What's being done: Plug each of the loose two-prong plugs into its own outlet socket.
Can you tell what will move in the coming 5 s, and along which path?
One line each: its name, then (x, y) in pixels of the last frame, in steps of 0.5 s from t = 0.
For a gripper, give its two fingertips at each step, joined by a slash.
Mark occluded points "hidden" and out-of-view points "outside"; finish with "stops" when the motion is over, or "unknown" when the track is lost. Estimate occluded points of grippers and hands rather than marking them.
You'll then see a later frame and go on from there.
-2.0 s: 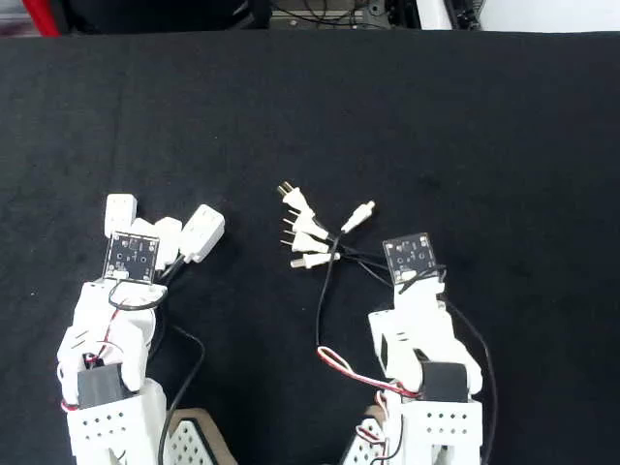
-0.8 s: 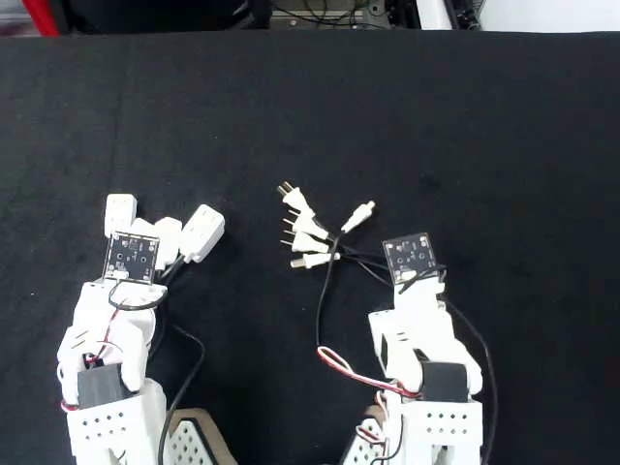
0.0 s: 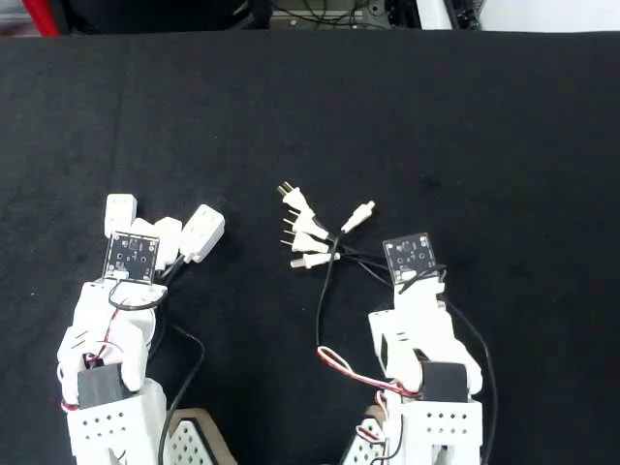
white outlet socket: (201, 233) (201, 233) (201, 233) (201, 233) (201, 233) (201, 233) (201, 233) (201, 233) (201, 233) hidden (228, 251)
left gripper: (134, 271)/(141, 272) (134, 271)/(141, 272) (140, 272)/(148, 274) (152, 256)/(173, 260) (149, 228)/(186, 235) (166, 225)/(204, 233) (182, 221)/(222, 231) (184, 223)/(220, 238) (186, 227)/(220, 245) (198, 252)/(229, 278) (194, 267)/(228, 299)

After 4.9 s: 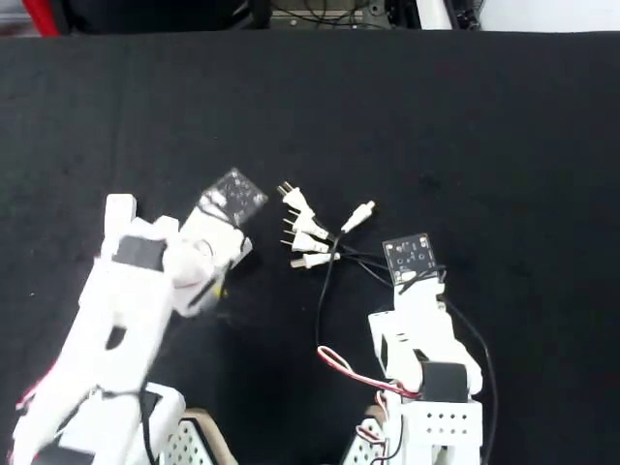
white outlet socket: (228, 251) (228, 251) (228, 251) (228, 251) (210, 232) hidden (204, 235) hidden hidden (233, 309) (233, 309)
left gripper: (190, 264)/(221, 294) (212, 283)/(259, 319) (196, 255)/(241, 289) (190, 222)/(242, 252) (181, 220)/(223, 243) (193, 222)/(238, 254) (191, 227)/(221, 246) (226, 286)/(248, 316) (219, 301)/(237, 335) (206, 301)/(218, 348) (175, 291)/(202, 333)

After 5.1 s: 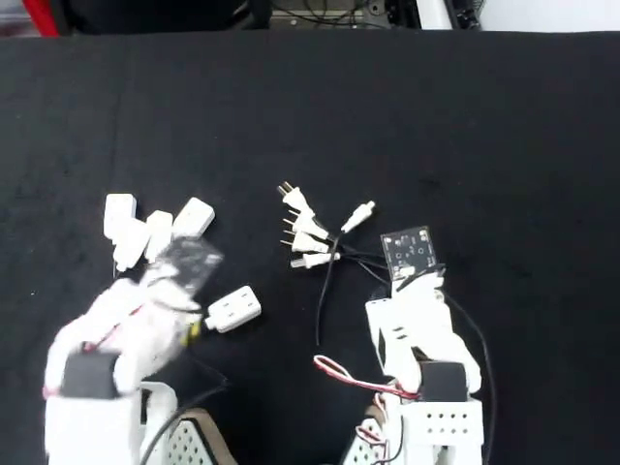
white two-prong plug: (358, 217) (358, 217) hidden hidden hidden (352, 217) (353, 215) (362, 217) (372, 219) (373, 232) (373, 235)
left gripper: (168, 289)/(199, 327) (147, 288)/(181, 298) (150, 295)/(183, 311) (158, 303)/(188, 323) (159, 305)/(188, 324) (160, 306)/(189, 325) (160, 306)/(189, 325) (161, 308)/(189, 328) stops
right gripper: (397, 277)/(407, 275) (385, 223)/(403, 221) (327, 209)/(356, 206) (339, 217)/(366, 225) (344, 214)/(366, 221) (350, 211)/(365, 218) (351, 209)/(365, 215) (364, 217)/(375, 214) (380, 227)/(386, 213) (408, 209)/(423, 193) (404, 223)/(429, 228)

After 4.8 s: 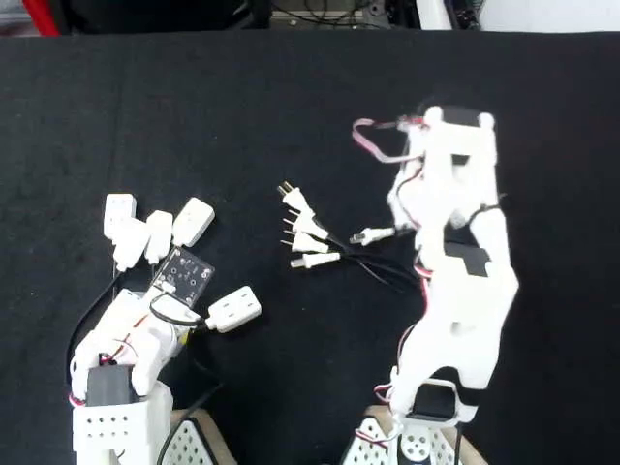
white two-prong plug: (373, 235) (373, 235) (373, 235) (373, 235) (373, 235) (371, 231) (371, 225) (377, 223) (377, 223) hidden hidden
right gripper: (412, 224)/(438, 222) (392, 222)/(416, 236) (380, 224)/(397, 241) (378, 225)/(390, 241) (378, 226)/(387, 239) (371, 221)/(383, 229) (367, 217)/(382, 218) (373, 222)/(385, 214) (373, 222)/(385, 214) (367, 214)/(378, 206) (360, 206)/(372, 198)

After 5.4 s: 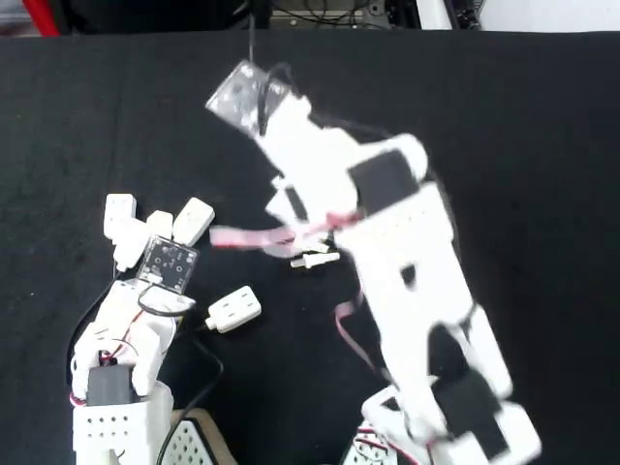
white two-prong plug: hidden (258, 205) (249, 224) (238, 247) (227, 270) (247, 266) hidden hidden hidden hidden hidden
left gripper: (155, 291)/(181, 307) (155, 270)/(189, 279) (152, 262)/(199, 267) (149, 259)/(207, 259) (145, 255)/(216, 251) (145, 256)/(212, 251) (120, 276)/(164, 282) stops
right gripper: (284, 184)/(295, 175) (253, 212)/(267, 204) (241, 234)/(255, 225) (230, 258)/(244, 247) (220, 282)/(232, 268) (240, 277)/(255, 265) (258, 294)/(269, 284) (248, 303)/(260, 294) (250, 301)/(262, 291) (245, 301)/(257, 292) (243, 307)/(255, 298)

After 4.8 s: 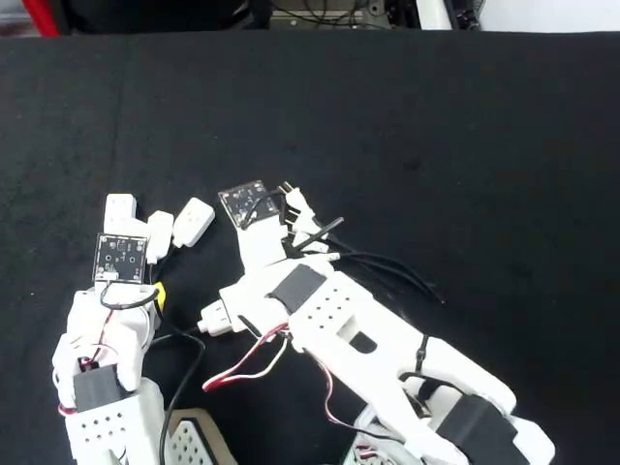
white outlet socket: (226, 314) (226, 314) (227, 315) (225, 318) (225, 325) (243, 332) (263, 343) hidden hidden (266, 348) hidden
right gripper: (243, 307)/(255, 297) (244, 308)/(255, 298) (244, 309)/(256, 299) (242, 313)/(254, 303) (239, 324)/(252, 313) (263, 316)/(281, 305) (299, 301)/(321, 289) (278, 326)/(304, 314) (255, 352)/(282, 340) (255, 347)/(280, 335) (311, 295)/(334, 281)

